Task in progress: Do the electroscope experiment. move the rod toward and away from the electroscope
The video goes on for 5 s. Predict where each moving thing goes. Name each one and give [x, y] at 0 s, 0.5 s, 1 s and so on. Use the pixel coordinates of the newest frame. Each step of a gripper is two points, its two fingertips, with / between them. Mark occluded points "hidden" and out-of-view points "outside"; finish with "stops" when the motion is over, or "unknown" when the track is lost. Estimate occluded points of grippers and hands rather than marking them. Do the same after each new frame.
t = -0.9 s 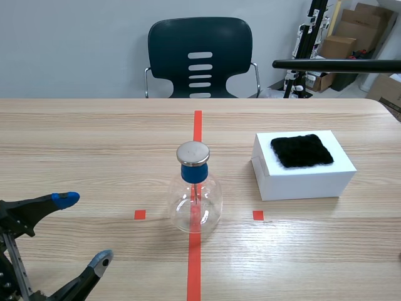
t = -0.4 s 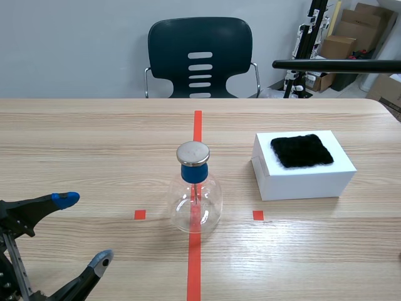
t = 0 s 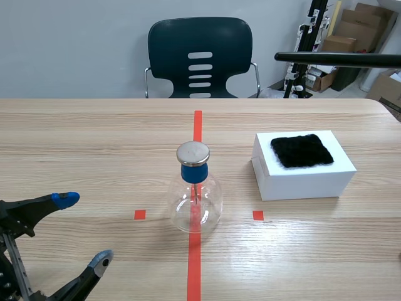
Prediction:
black rod: [343, 59] [344, 59] [346, 53] [323, 63] [293, 92] [292, 103] [292, 99] [318, 72] [350, 63] [362, 71] [363, 73]
robot's right gripper: outside outside outside outside [369, 66]/[370, 59] [364, 75]/[365, 68] [364, 78]/[364, 72] outside outside outside outside

